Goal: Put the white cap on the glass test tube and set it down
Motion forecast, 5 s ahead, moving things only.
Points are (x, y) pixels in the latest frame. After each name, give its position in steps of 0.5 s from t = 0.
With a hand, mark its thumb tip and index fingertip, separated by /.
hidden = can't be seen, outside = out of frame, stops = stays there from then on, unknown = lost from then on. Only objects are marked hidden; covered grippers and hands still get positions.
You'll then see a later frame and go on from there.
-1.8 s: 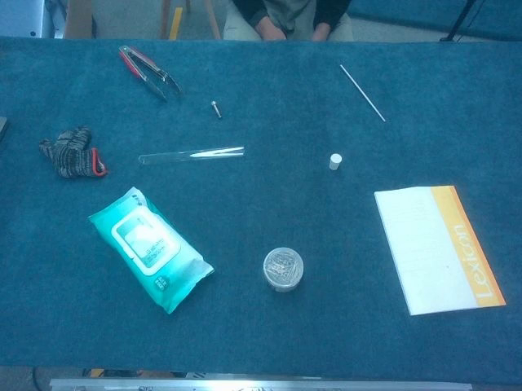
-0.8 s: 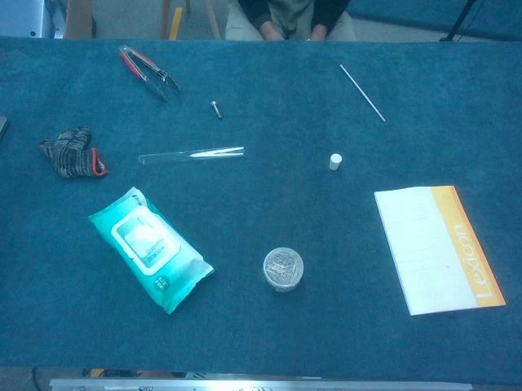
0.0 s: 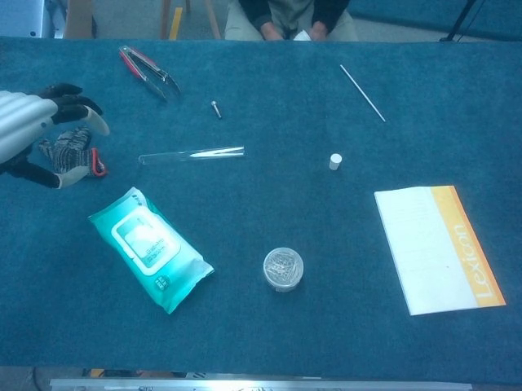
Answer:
glass test tube: (192, 156) (192, 156) (192, 156) (192, 156) (192, 156) (192, 156) (194, 160) (187, 156) (174, 146) (144, 120) (129, 115)
left robot hand: (86, 169)/(107, 133) (130, 162)/(146, 130) (158, 158)/(167, 133) (182, 157)/(183, 139) (195, 163)/(194, 145) (200, 165)/(199, 150) (201, 167)/(200, 156) (193, 164)/(195, 153) (181, 154)/(183, 142) (152, 128)/(154, 113) (137, 122)/(139, 108)
right robot hand: outside outside outside (511, 65)/(504, 6) (516, 66)/(510, 8) outside outside outside outside (458, 92)/(442, 61) (421, 124)/(406, 104)

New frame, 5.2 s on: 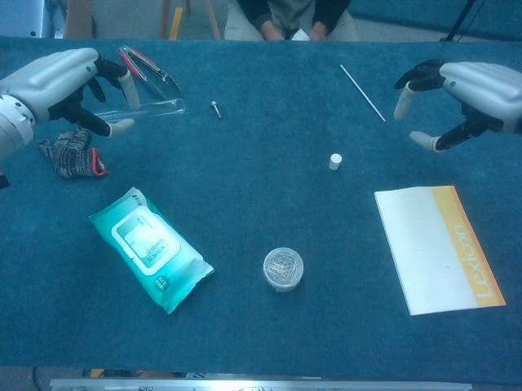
glass test tube: (125, 115) (119, 122) (115, 125) (112, 127) (110, 128) (111, 130) (111, 126) (127, 123) (145, 121) (161, 119) (169, 116)
white cap: (335, 161) (335, 161) (335, 161) (335, 161) (335, 161) (336, 161) (330, 149) (305, 98) (276, 62) (248, 51) (229, 57)
left robot hand: (133, 122)/(135, 108) (128, 129)/(130, 114) (123, 133)/(126, 118) (120, 134)/(123, 119) (118, 136)/(121, 121) (120, 138)/(123, 122) (119, 133)/(122, 119) (130, 130)/(134, 115) (145, 128)/(149, 115) (159, 127)/(163, 116) (168, 124)/(172, 114)
right robot hand: (411, 134)/(397, 117) (381, 151)/(370, 133) (354, 166)/(343, 146) (340, 167)/(333, 150) (335, 165)/(330, 154) (335, 165)/(332, 156) (328, 153)/(325, 143) (305, 101)/(300, 89) (278, 64)/(271, 52) (251, 53)/(244, 41) (231, 59)/(224, 45)

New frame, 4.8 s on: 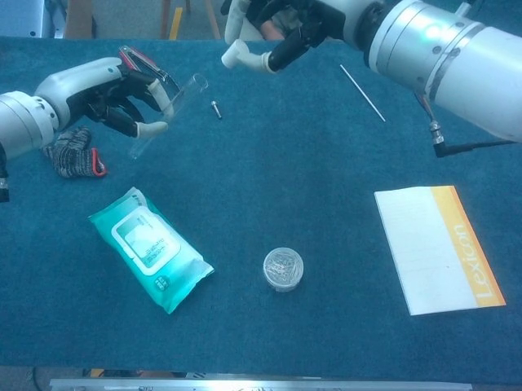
glass test tube: (168, 117) (171, 113) (177, 117) (180, 118) (180, 116) (178, 117) (172, 126) (172, 148) (174, 171) (175, 176) (171, 185)
white cap: (235, 54) (216, 63) (212, 68) (212, 72) (219, 77) (230, 95) (230, 122) (221, 153) (222, 179) (222, 185) (219, 193)
left robot hand: (166, 125)/(170, 115) (172, 121)/(175, 112) (177, 124)/(180, 114) (181, 126)/(184, 115) (180, 124)/(183, 114) (177, 125)/(181, 115) (170, 134)/(174, 123) (164, 156)/(167, 144) (170, 175)/(173, 164) (173, 179)/(175, 169) (170, 175)/(177, 158)
right robot hand: (237, 55)/(230, 42) (219, 65)/(212, 51) (214, 70)/(207, 57) (209, 75)/(204, 64) (207, 78)/(205, 69) (212, 72)/(209, 64) (243, 54)/(241, 46) (300, 35)/(298, 29) (321, 34)/(318, 27) (327, 33)/(325, 25) (336, 28)/(334, 20)

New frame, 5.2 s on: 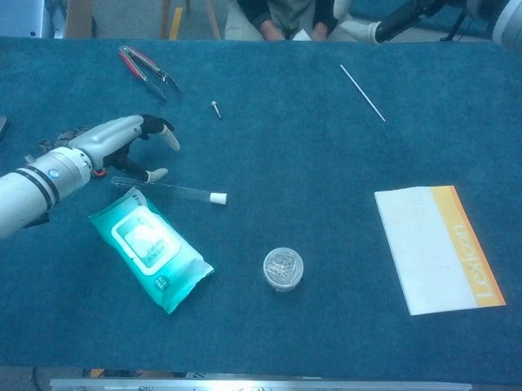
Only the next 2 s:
left robot hand: (167, 171)/(178, 149) (128, 107)/(139, 70) (69, 83)/(78, 32) outside outside
right robot hand: (341, 25)/(338, 17) (428, 42)/(425, 30) (498, 43)/(493, 30) outside outside

